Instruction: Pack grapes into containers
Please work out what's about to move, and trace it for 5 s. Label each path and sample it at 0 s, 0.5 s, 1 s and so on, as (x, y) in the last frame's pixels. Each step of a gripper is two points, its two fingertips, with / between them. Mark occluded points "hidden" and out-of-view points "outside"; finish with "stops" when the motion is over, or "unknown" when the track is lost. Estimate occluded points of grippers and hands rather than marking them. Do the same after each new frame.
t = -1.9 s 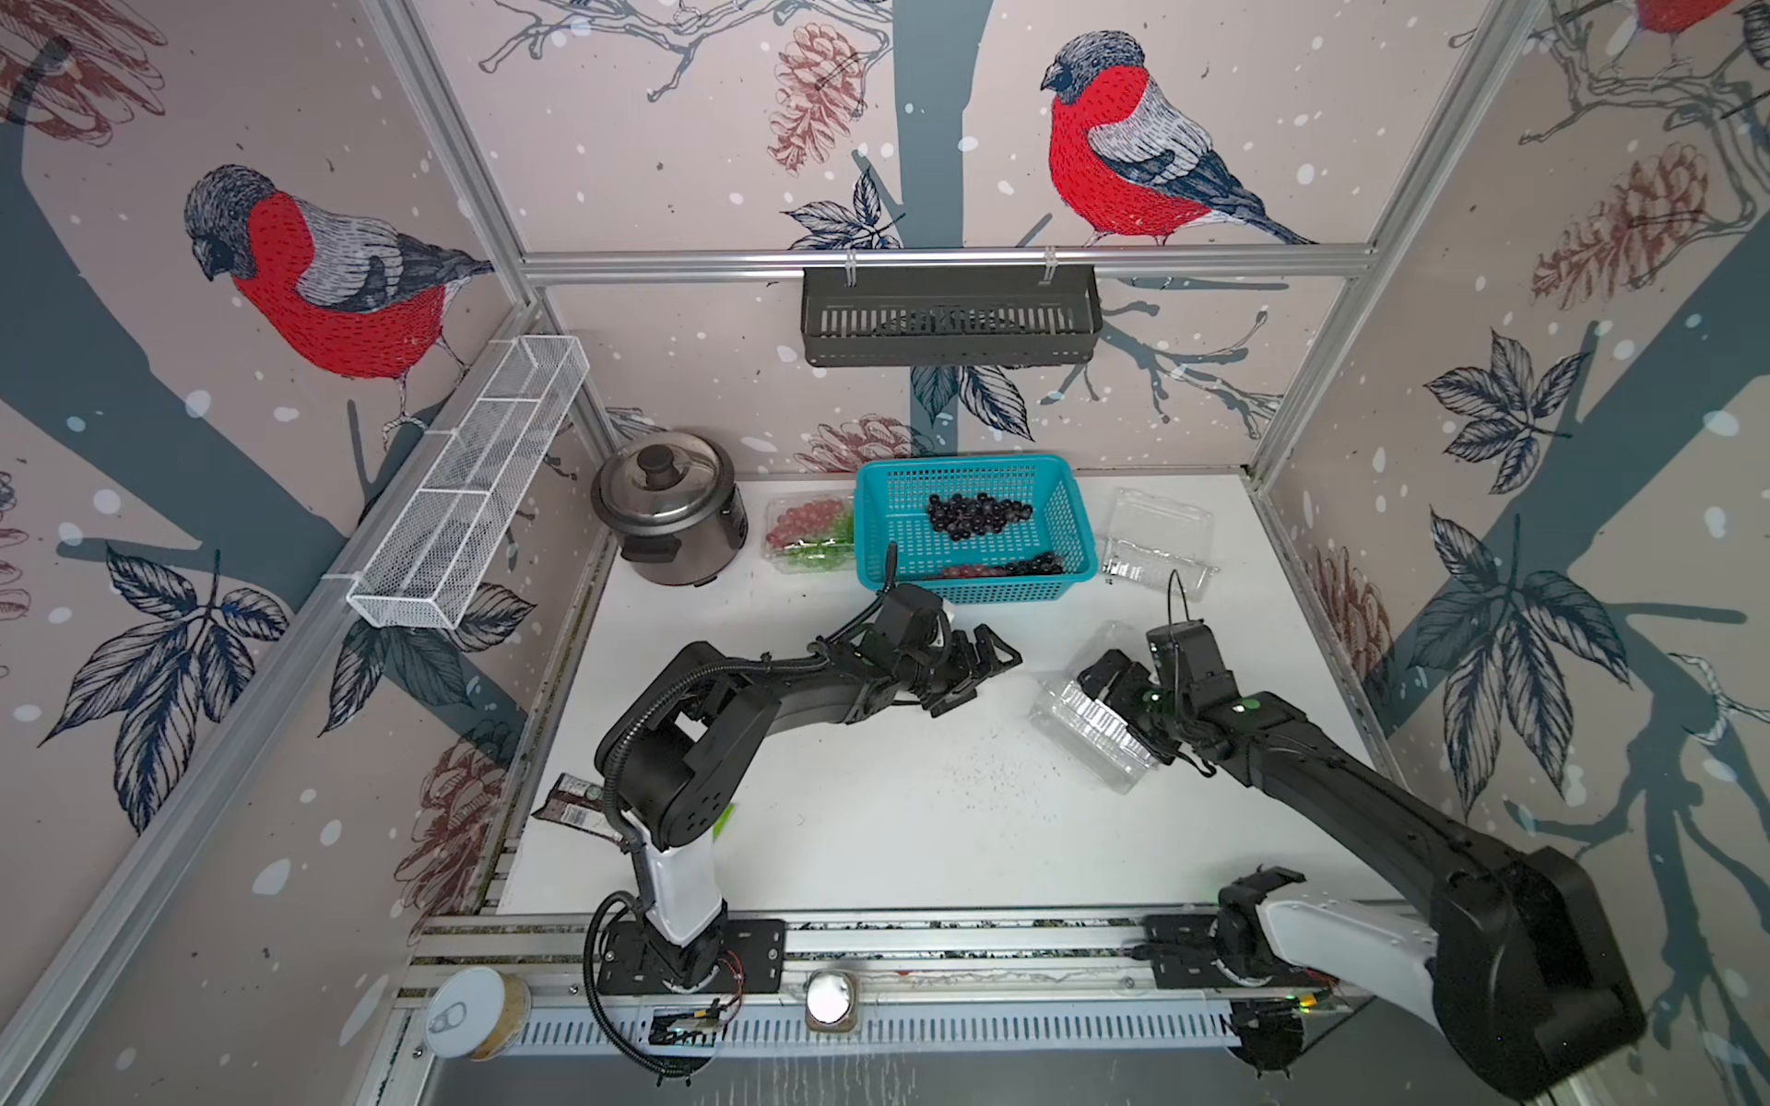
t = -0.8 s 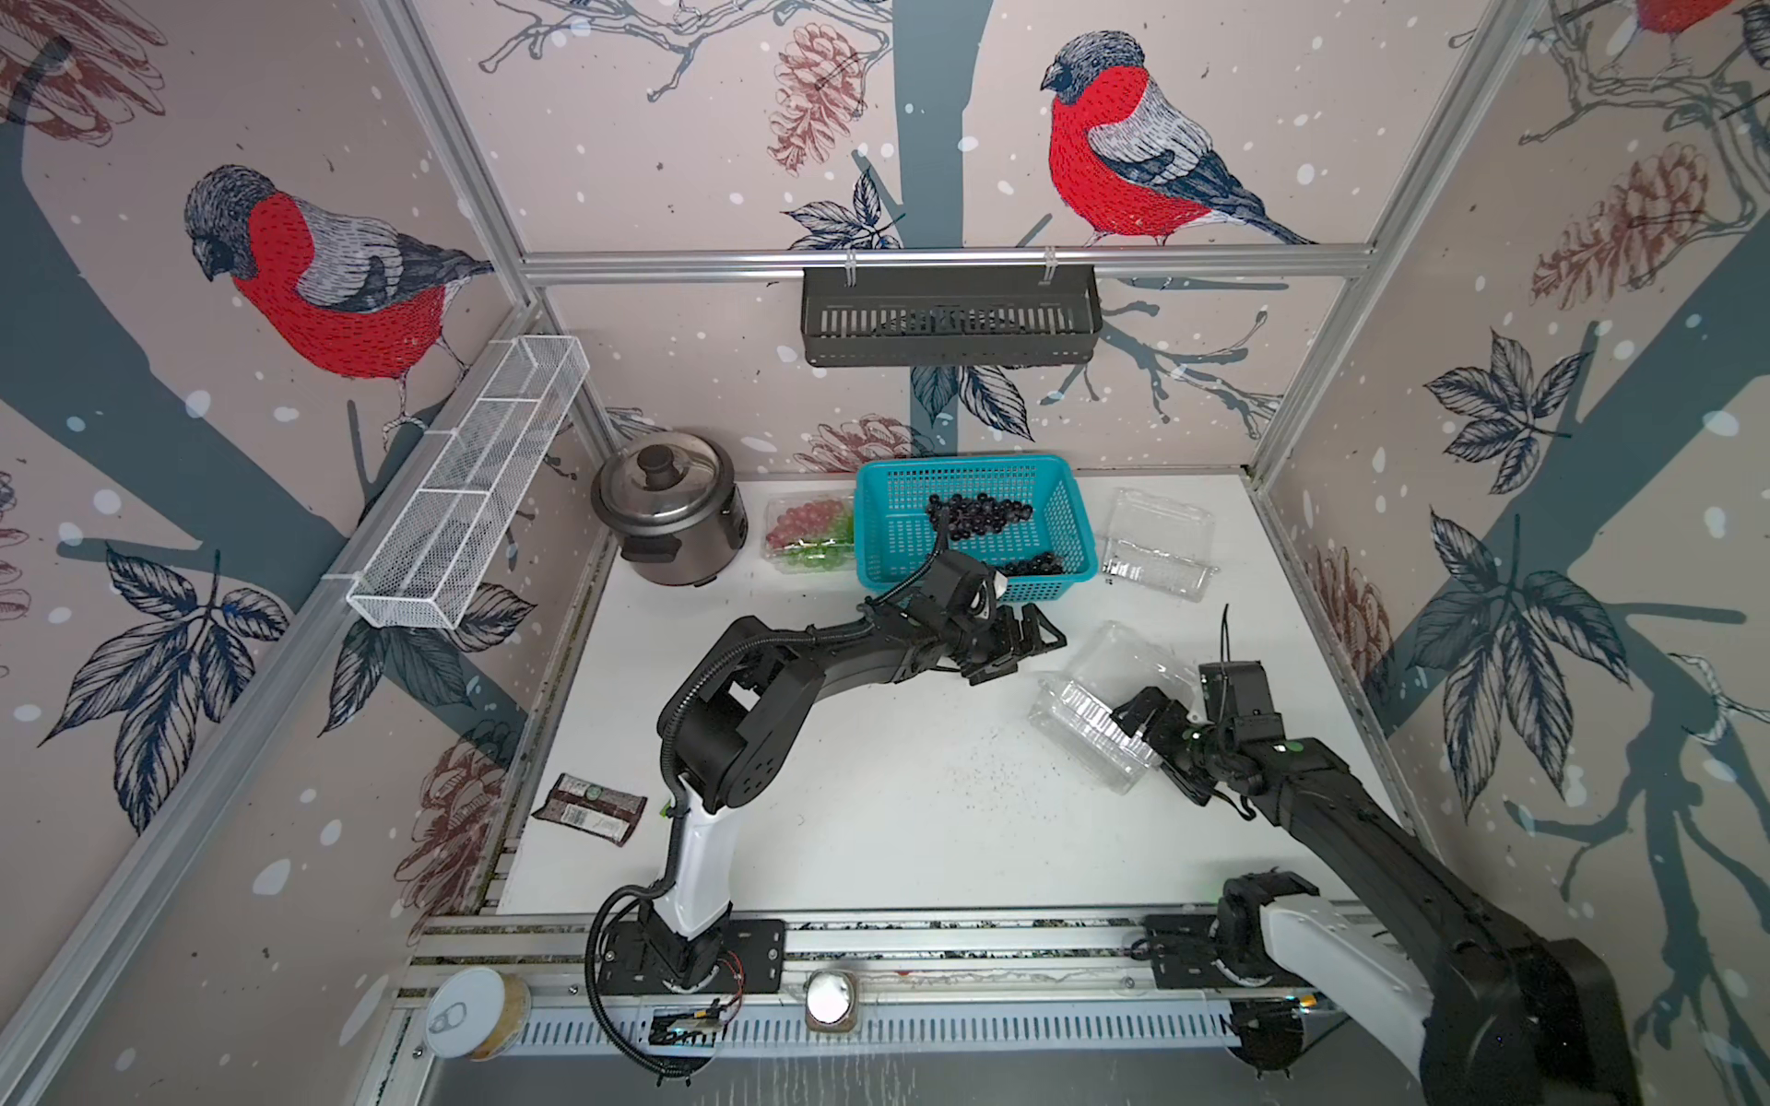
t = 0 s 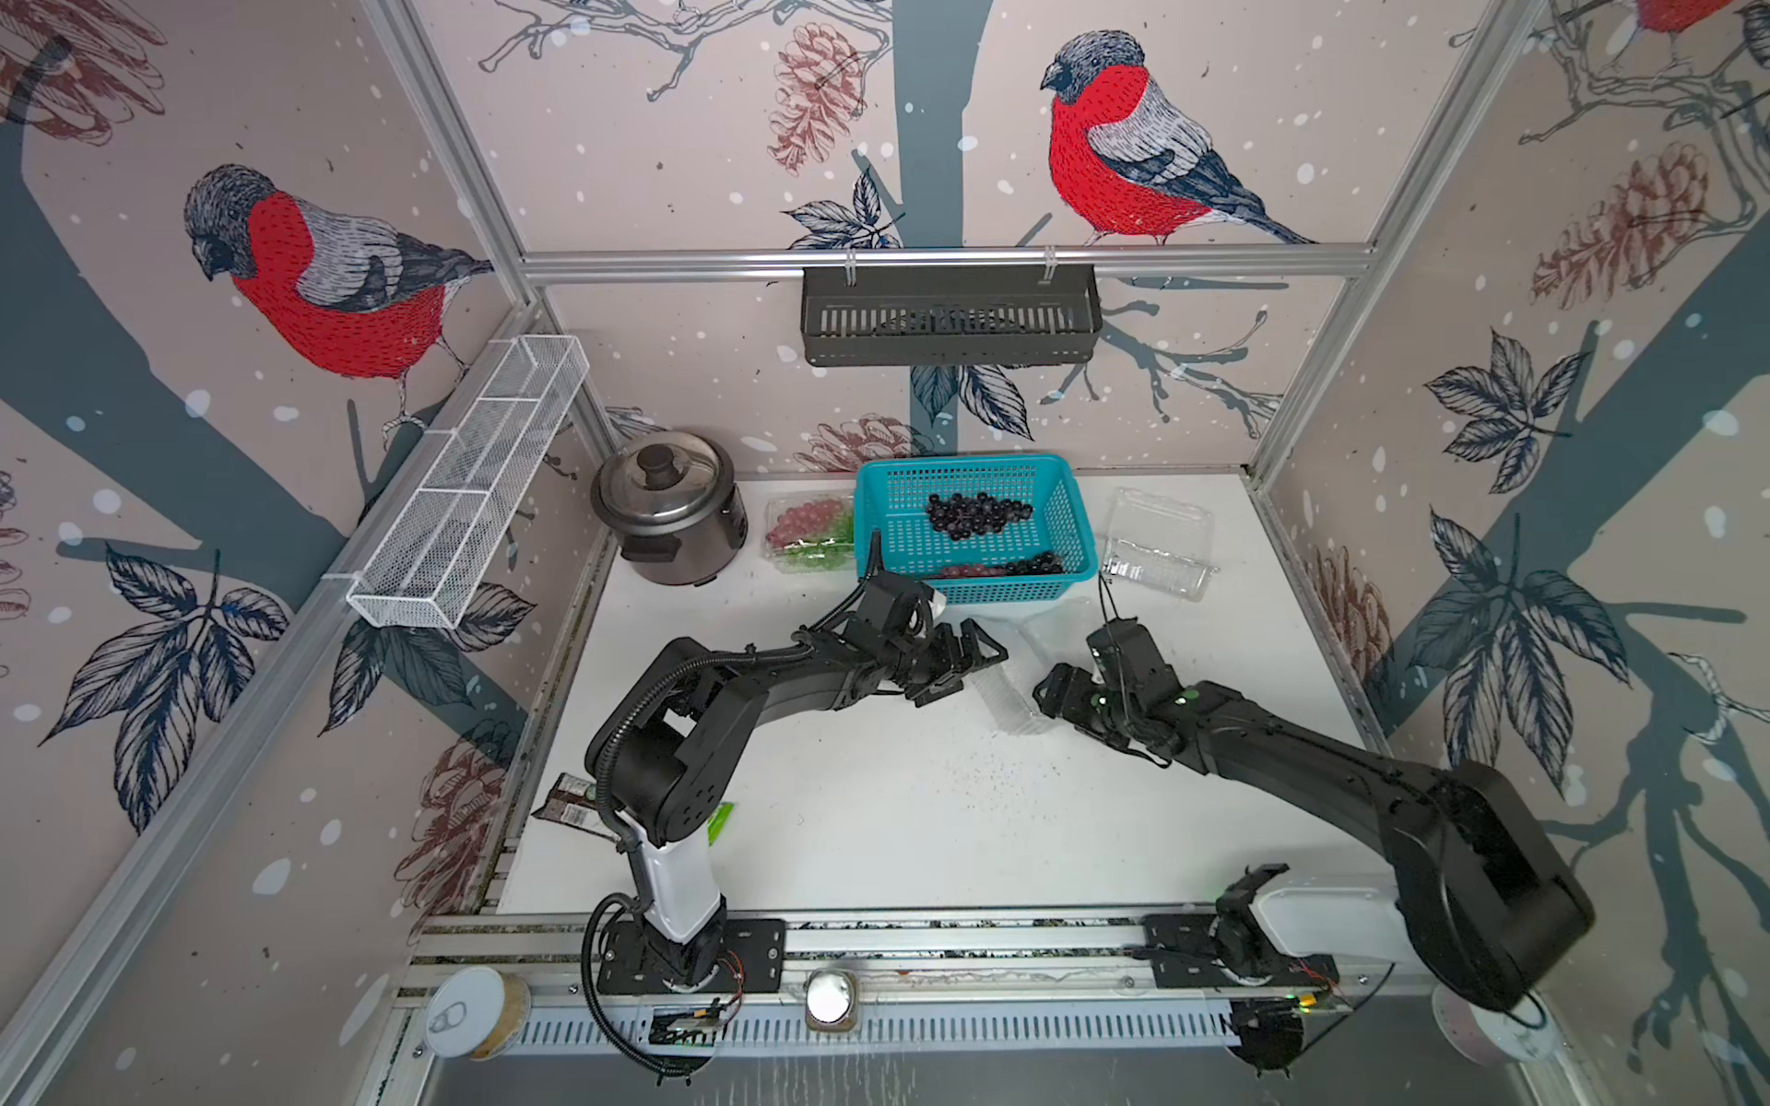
clear plastic clamshell container: (1040, 669) (1022, 678) (1027, 677) (1038, 699) (1053, 703) (1069, 700) (1041, 682) (1016, 675) stops
robot's left gripper: (965, 684)/(1006, 656) (938, 649)/(980, 621) (940, 618)/(984, 593) (967, 626)/(1014, 605) (958, 644)/(1005, 624) (962, 623)/(1009, 602) (977, 618)/(1022, 597) (942, 640)/(986, 615) (912, 574)/(961, 552) (912, 523)/(963, 504) (899, 554)/(945, 528)
robot's right gripper: (1037, 692)/(1079, 714) (1049, 695)/(1094, 709) (1024, 702)/(1080, 727) (1023, 704)/(1068, 749) (1085, 688)/(1139, 728) (1146, 709)/(1188, 736) (1110, 683)/(1130, 690) (1061, 634)/(1104, 639) (1045, 574)/(1108, 584) (995, 511)/(1054, 514) (950, 565)/(999, 561)

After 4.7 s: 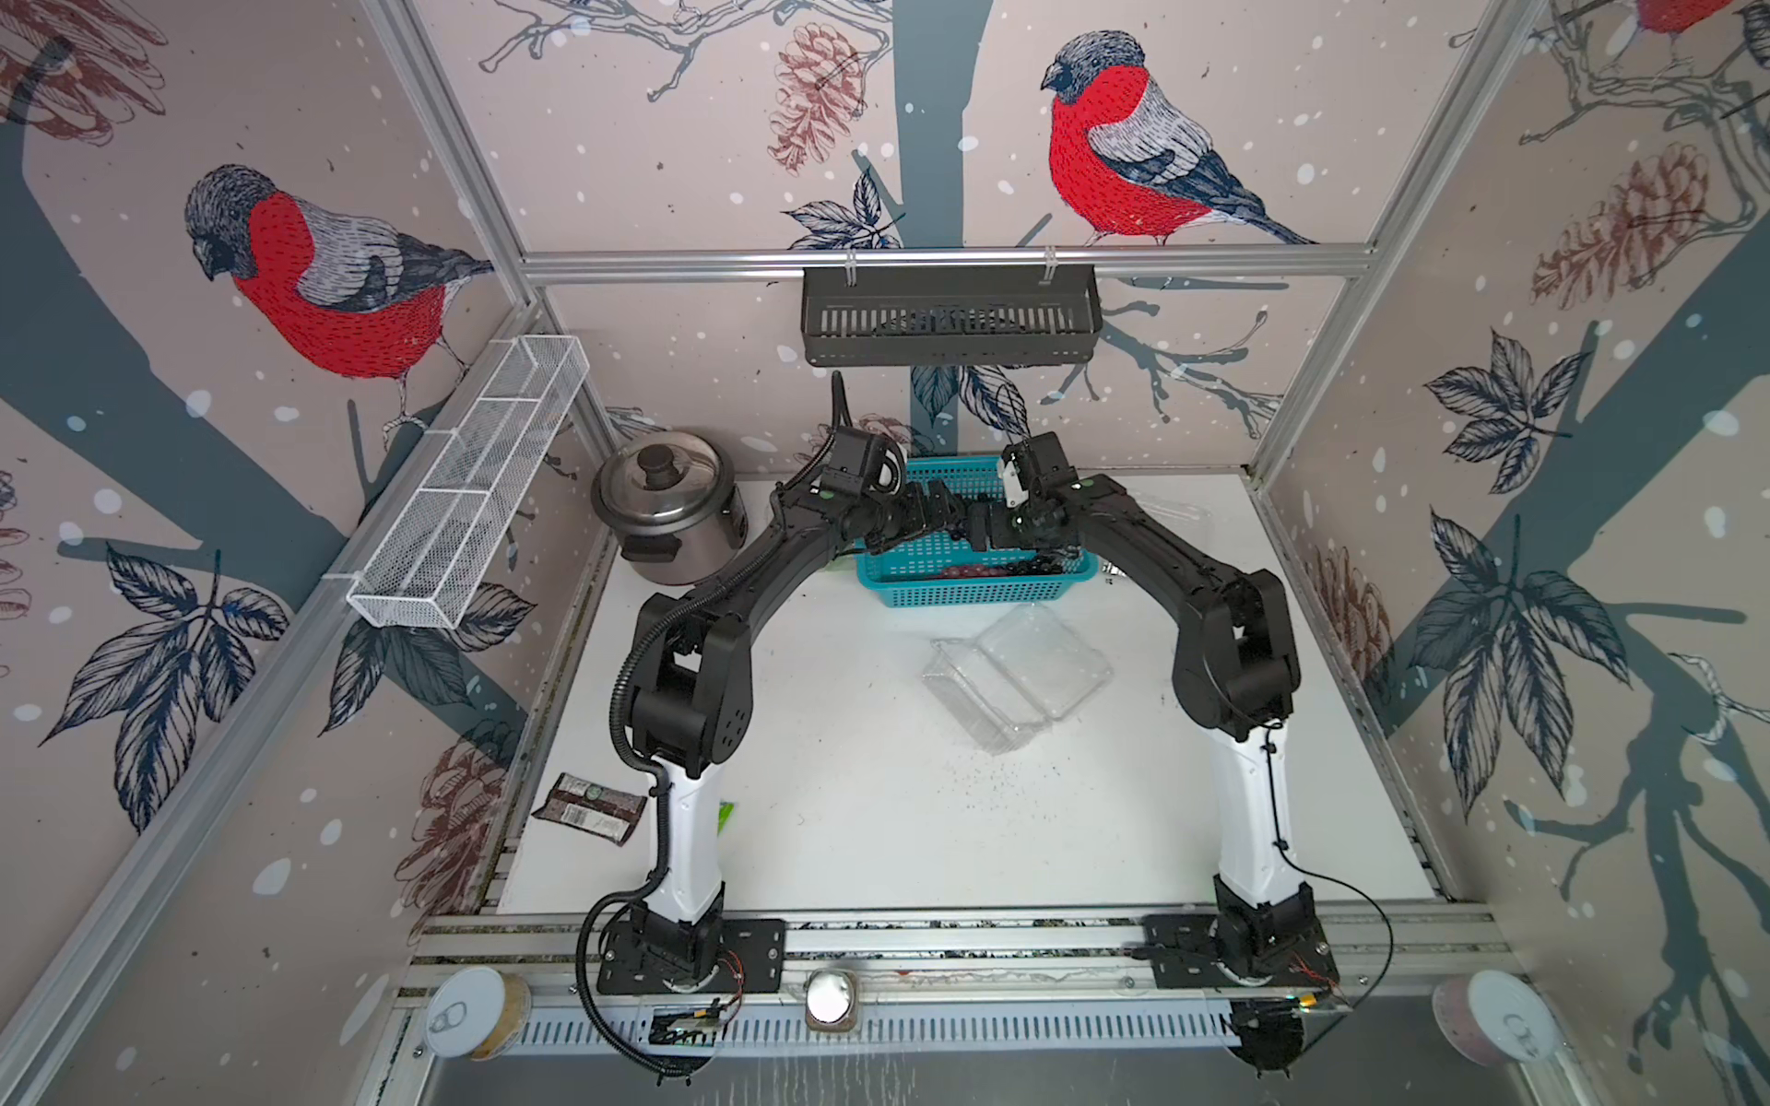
robot's left gripper: (912, 531)/(961, 511) (902, 552)/(947, 525) (901, 558)/(945, 531) (892, 560)/(937, 535) (890, 611)/(929, 579) (907, 608)/(941, 572) (916, 595)/(950, 559) (914, 593)/(948, 558) (913, 596)/(948, 561) (913, 586)/(947, 552) (915, 555)/(948, 525)
robot's right gripper: (967, 534)/(1023, 533) (949, 573)/(990, 569) (967, 568)/(985, 568) (967, 548)/(1000, 549) (965, 586)/(1009, 578) (969, 579)/(993, 577) (969, 552)/(986, 557) stops

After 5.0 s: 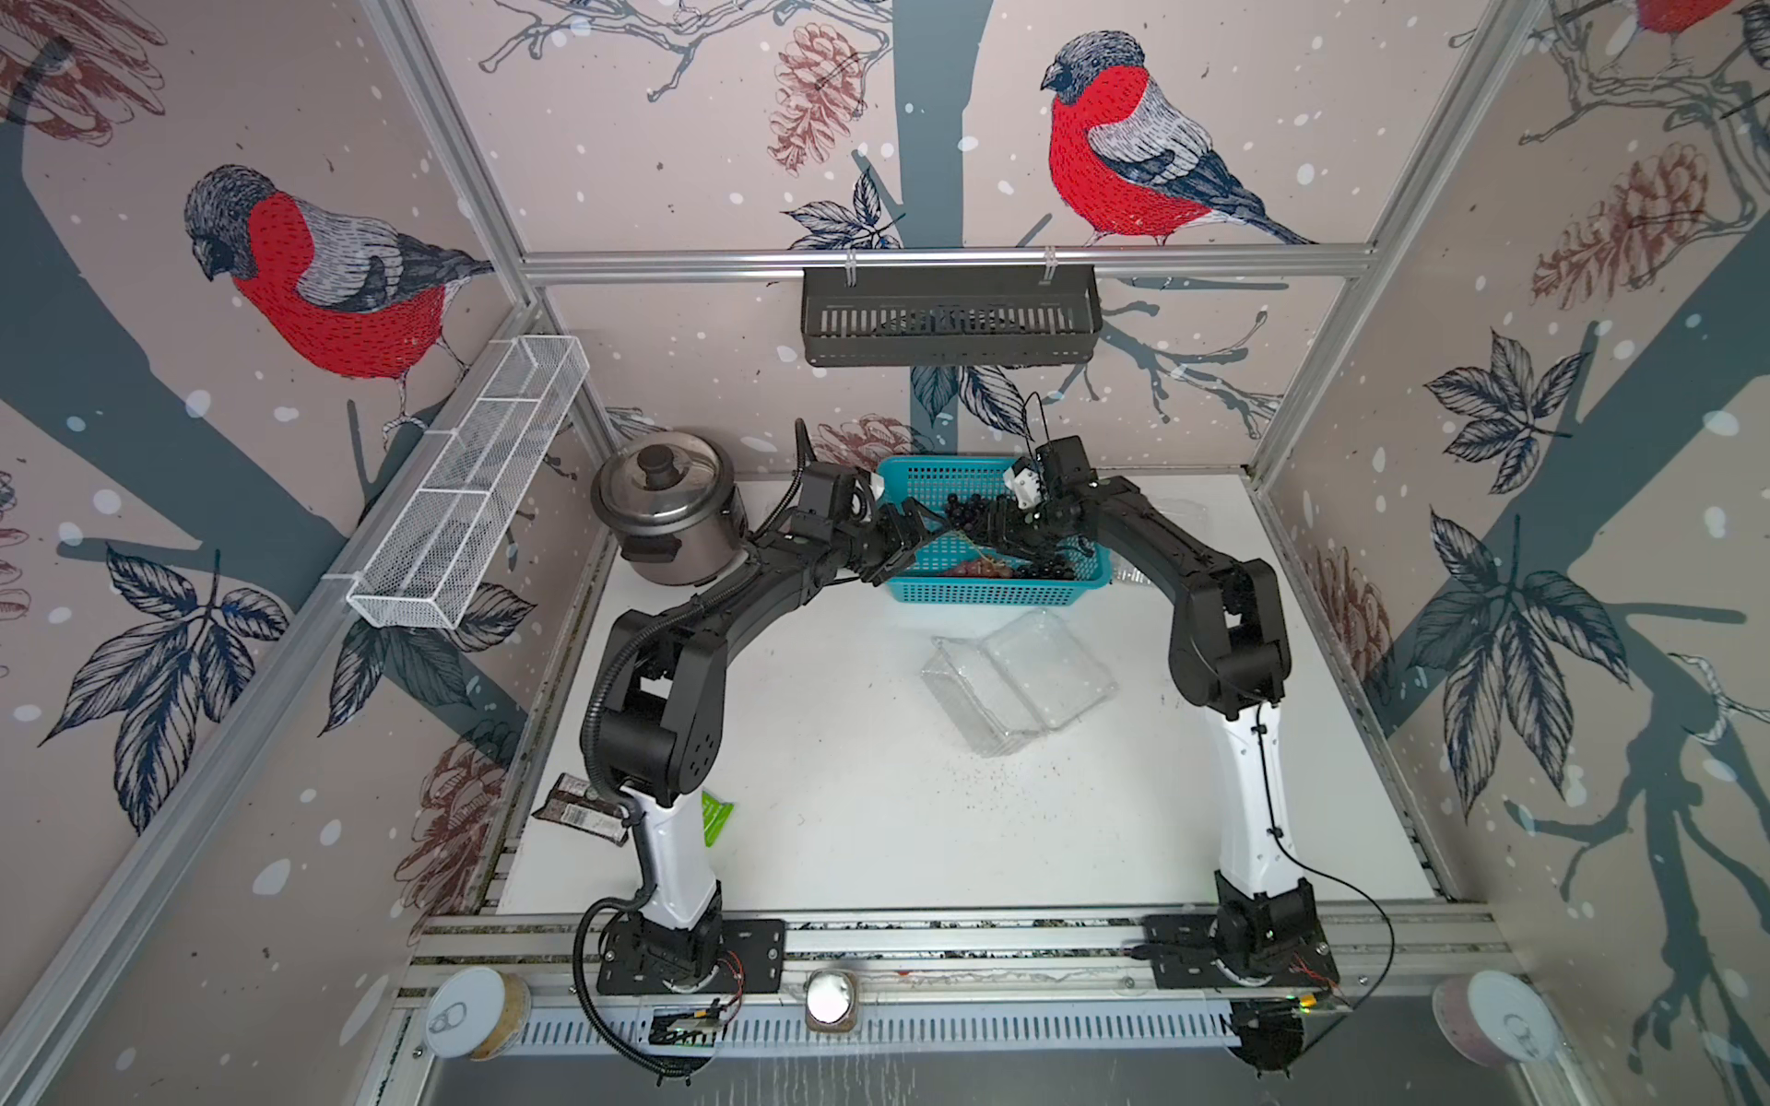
red grape bunch: (979, 570) (979, 570) (979, 570) (979, 570) (957, 550) (980, 514) (1003, 544) (1003, 611) (998, 683) (976, 702) (971, 700)
robot's left gripper: (915, 555)/(948, 525) (937, 542)/(962, 516) (948, 540)/(961, 526) (958, 531)/(959, 530) (965, 496)/(966, 495) (979, 453)/(980, 452) (1007, 452)/(1008, 451) (1018, 559)/(1019, 559) (987, 636)/(988, 635) (957, 678)/(958, 678) (944, 673)/(946, 672)
robot's right gripper: (968, 538)/(994, 548) (967, 538)/(994, 548) (967, 540)/(993, 550) (970, 538)/(996, 549) (980, 517)/(1015, 532) (1006, 509)/(1053, 528) (1030, 623)/(1087, 641) (1027, 701)/(1086, 718) (1024, 709)/(1085, 724) (1027, 710)/(1089, 724) (1040, 703)/(1097, 721)

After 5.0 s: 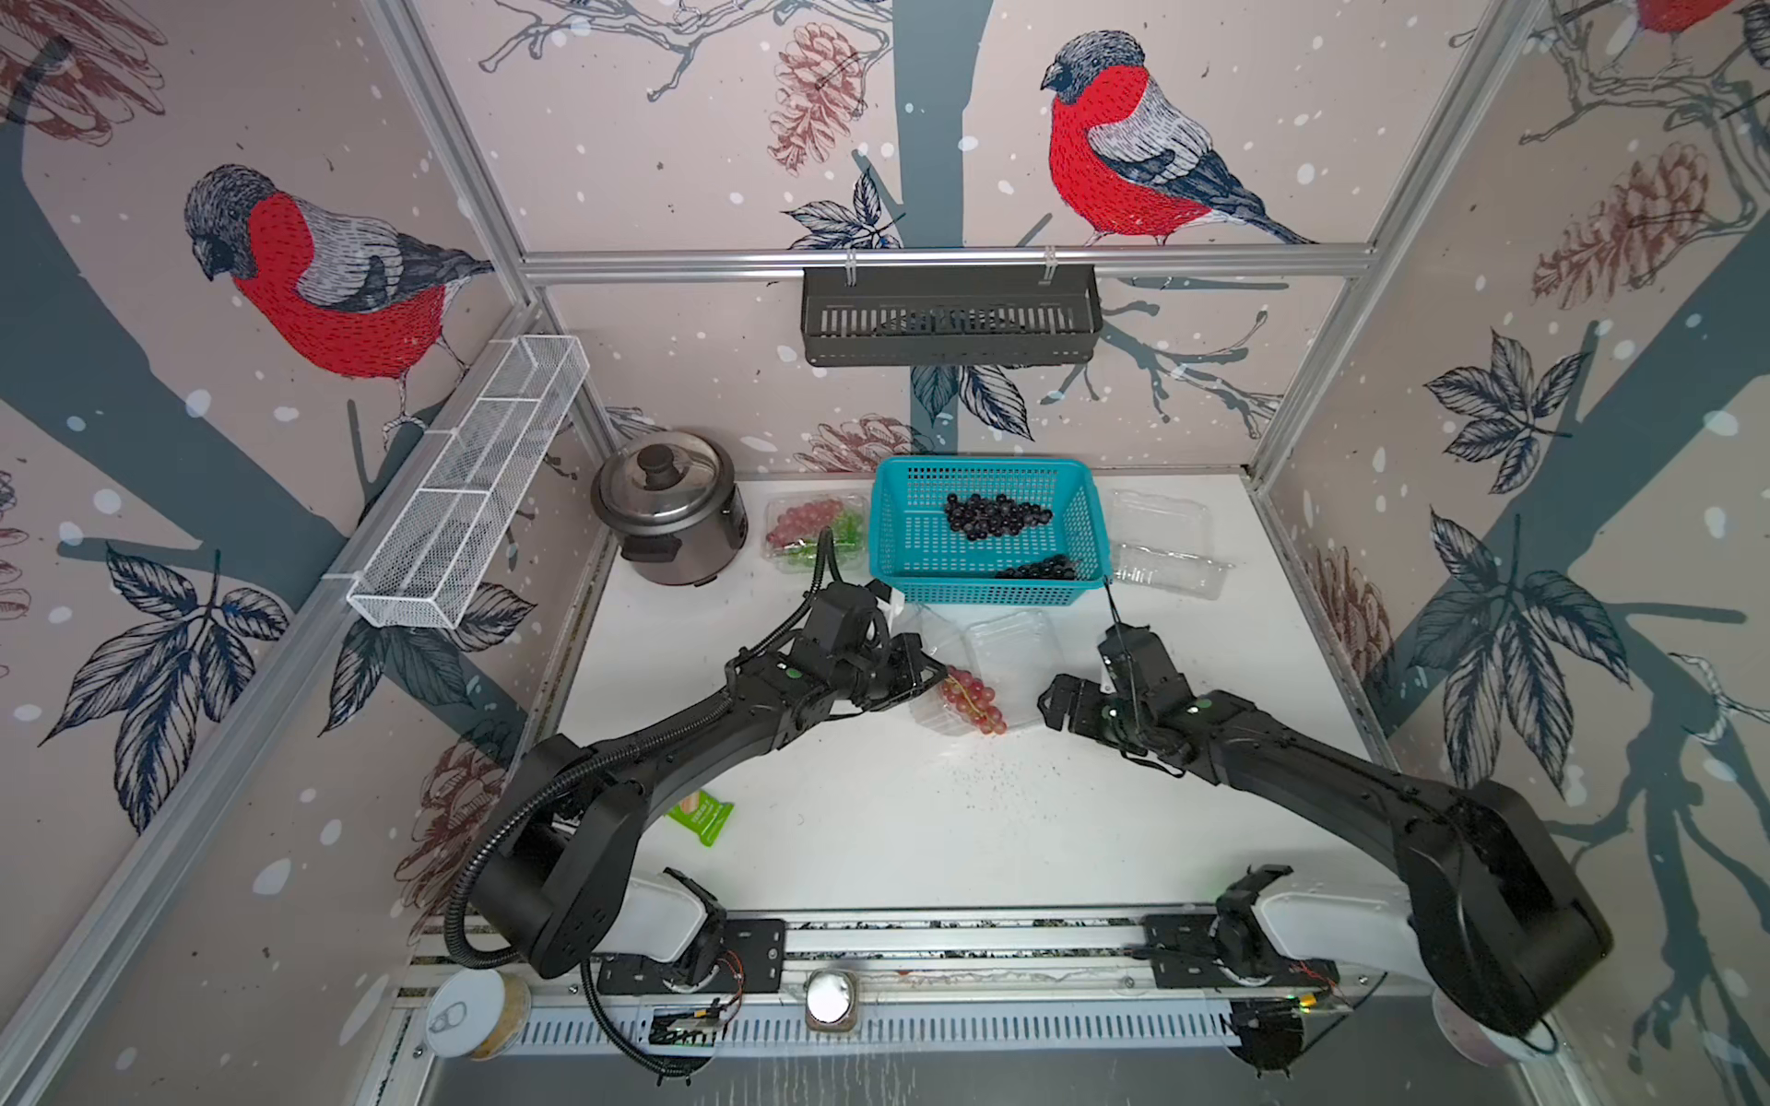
robot's left gripper: (944, 673)/(946, 672) (945, 675)/(946, 674) (942, 683)/(943, 682) (942, 684)/(943, 683) (944, 655)/(945, 654) (943, 639)/(945, 638) (949, 641)/(950, 641) (937, 647)/(938, 647) (934, 651)/(937, 650) (926, 635)/(956, 626) (919, 596)/(968, 578)
robot's right gripper: (1040, 703)/(1097, 721) (1048, 693)/(1085, 717) (1055, 680)/(1083, 693) (1056, 678)/(1067, 680) (1070, 668)/(1077, 668) (1069, 671)/(1076, 670) (1074, 668)/(1082, 666) (1078, 668)/(1087, 666) (1073, 665)/(1090, 661) (1049, 651)/(1082, 643) (1027, 590)/(1093, 588)

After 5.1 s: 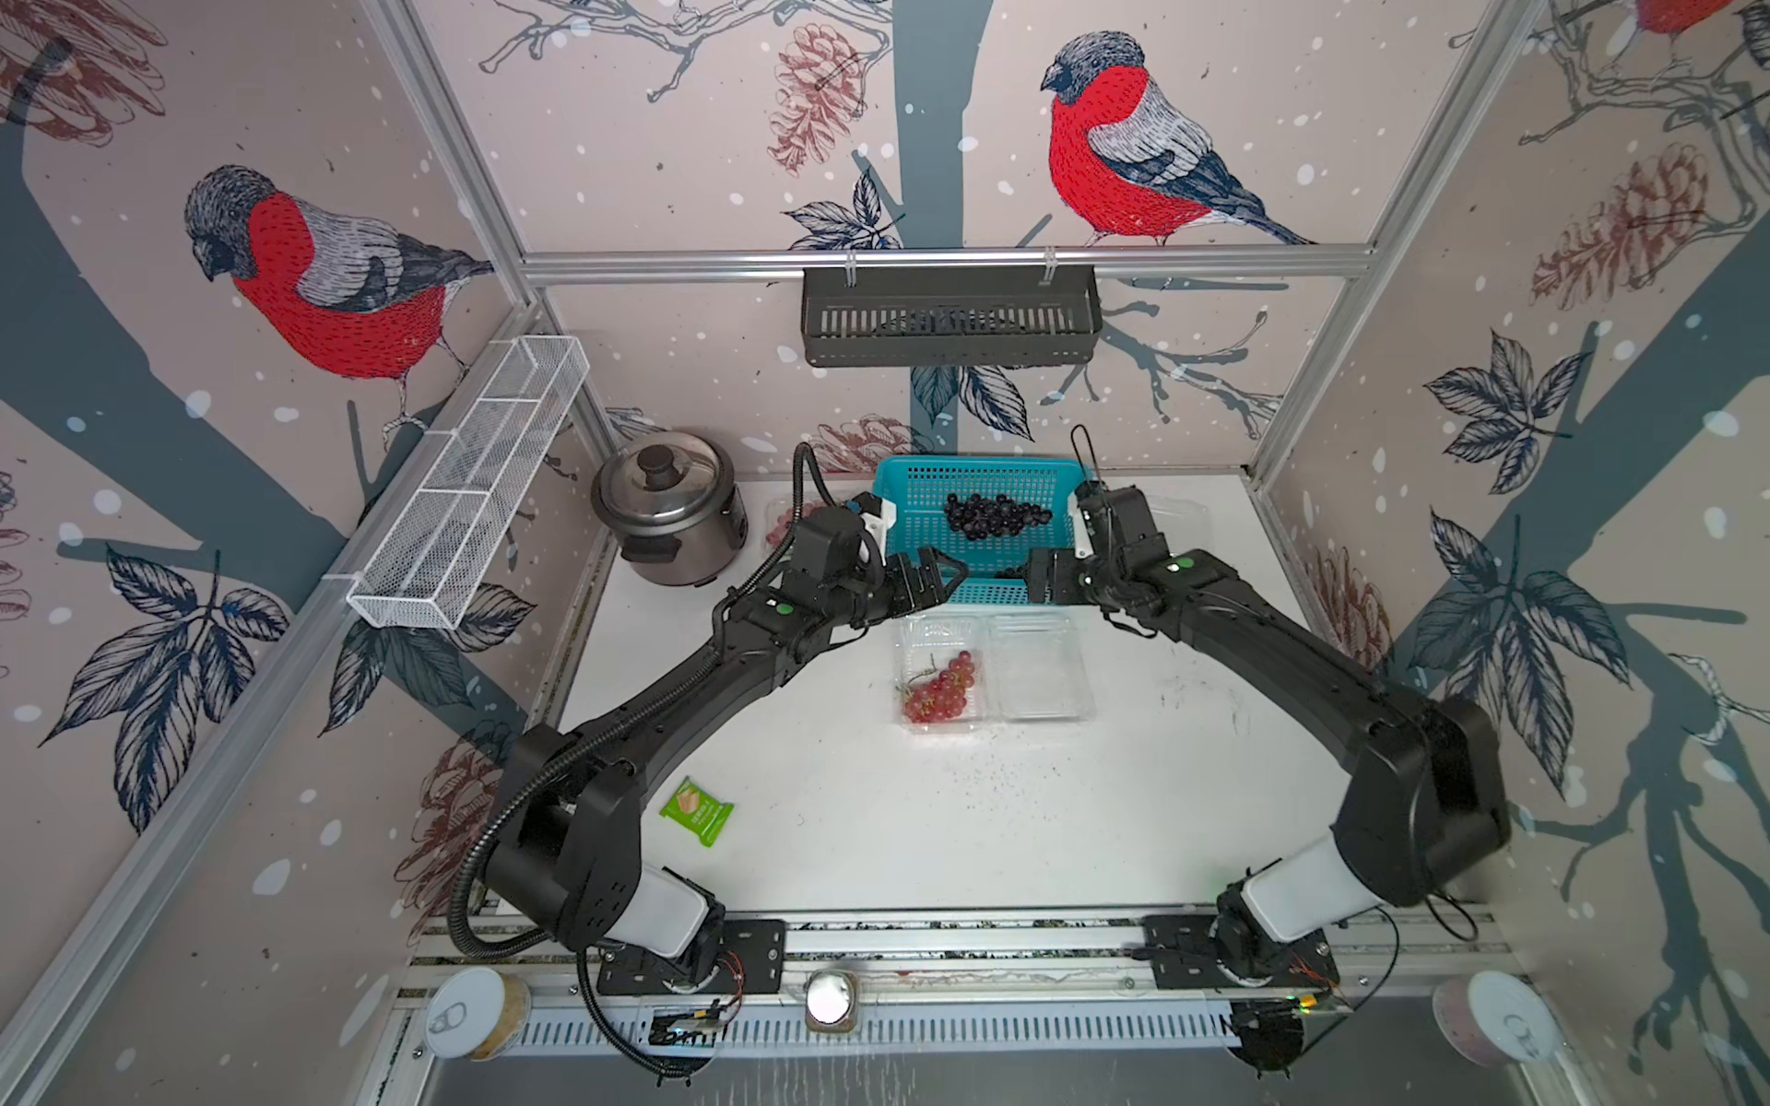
dark grape bunch: (1037, 570) (1037, 570) (1037, 570) (1012, 565) (997, 561) (998, 561) (990, 556) (985, 552) (985, 544) (986, 533) (987, 523)
robot's left gripper: (917, 587)/(966, 570) (886, 560)/(931, 538) (903, 580)/(943, 555) (907, 584)/(946, 557) (910, 592)/(947, 563) (911, 591)/(947, 562) (910, 600)/(946, 571) stops
robot's right gripper: (1024, 572)/(1089, 573) (997, 540)/(1058, 537) (1004, 578)/(1062, 571) (961, 551)/(1014, 557) (971, 522)/(1023, 532) (976, 560)/(1031, 566) (976, 543)/(1013, 555) (987, 544)/(1005, 551) (991, 526)/(1005, 532) (995, 512)/(1007, 517) (996, 494)/(1006, 498)

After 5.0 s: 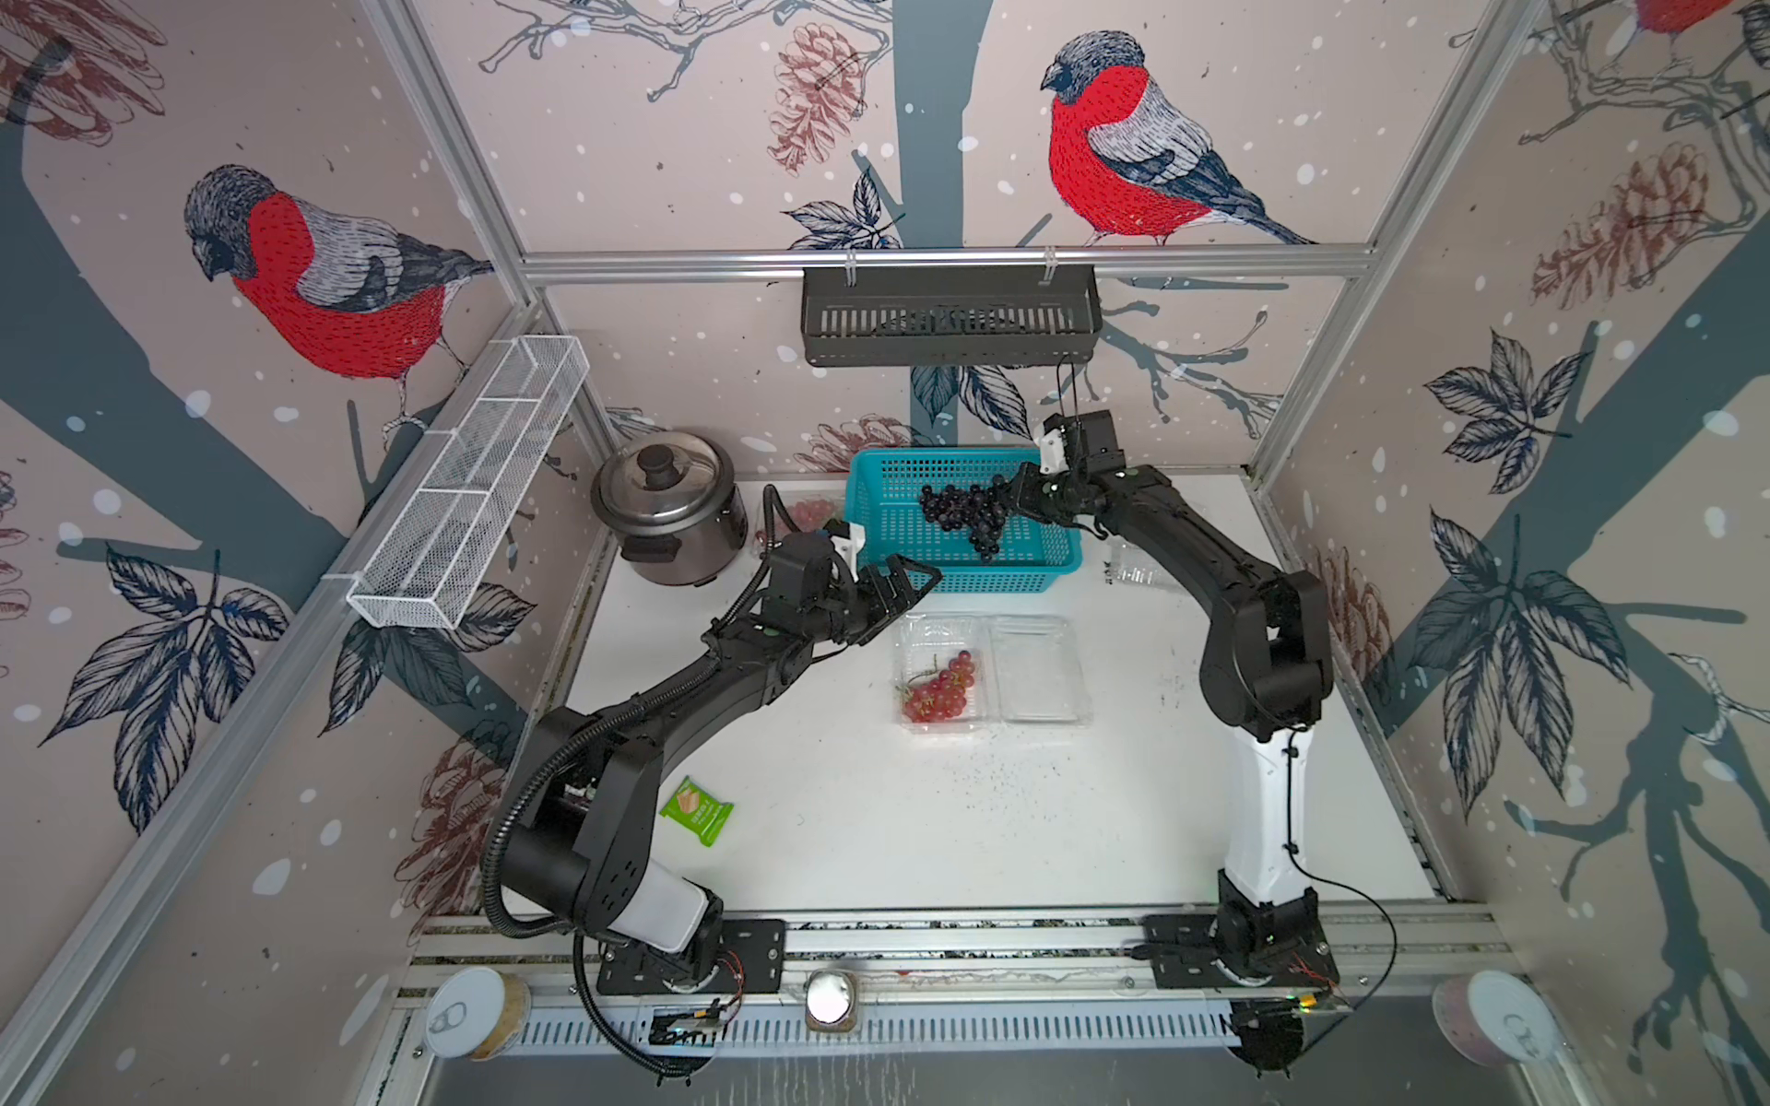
dark grape bunch: (987, 523) (983, 504) (964, 585) (933, 634) (924, 646) stops
robot's left gripper: (902, 604)/(938, 575) (893, 605)/(930, 576) (876, 632)/(914, 603) (871, 657)/(908, 626) (873, 660)/(909, 628) (874, 669)/(910, 636) (883, 692)/(918, 658) (896, 700)/(927, 662) (892, 707)/(920, 667) (896, 715)/(920, 673) (899, 729)/(924, 686)
robot's right gripper: (996, 494)/(1006, 498) (989, 471)/(1000, 474) (969, 560)/(980, 561) (933, 619)/(944, 620) (934, 628)/(946, 630) (943, 648)/(958, 650) (938, 651)/(959, 653) (944, 650)/(981, 651) (952, 627)/(1013, 628) (953, 621)/(990, 622) (965, 631)/(978, 631)

